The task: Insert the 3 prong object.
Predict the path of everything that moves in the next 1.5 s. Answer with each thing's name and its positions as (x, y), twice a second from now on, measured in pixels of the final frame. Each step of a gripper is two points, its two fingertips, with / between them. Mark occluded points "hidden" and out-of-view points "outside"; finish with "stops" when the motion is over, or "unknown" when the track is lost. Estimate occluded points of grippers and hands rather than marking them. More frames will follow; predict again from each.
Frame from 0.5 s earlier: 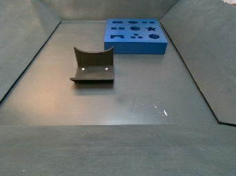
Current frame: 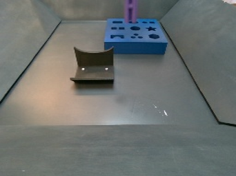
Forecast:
purple three-prong peg: (131, 8) (134, 16) (138, 17) (136, 19)
robot gripper: outside outside (130, 3)/(150, 2) (127, 8)/(147, 7)

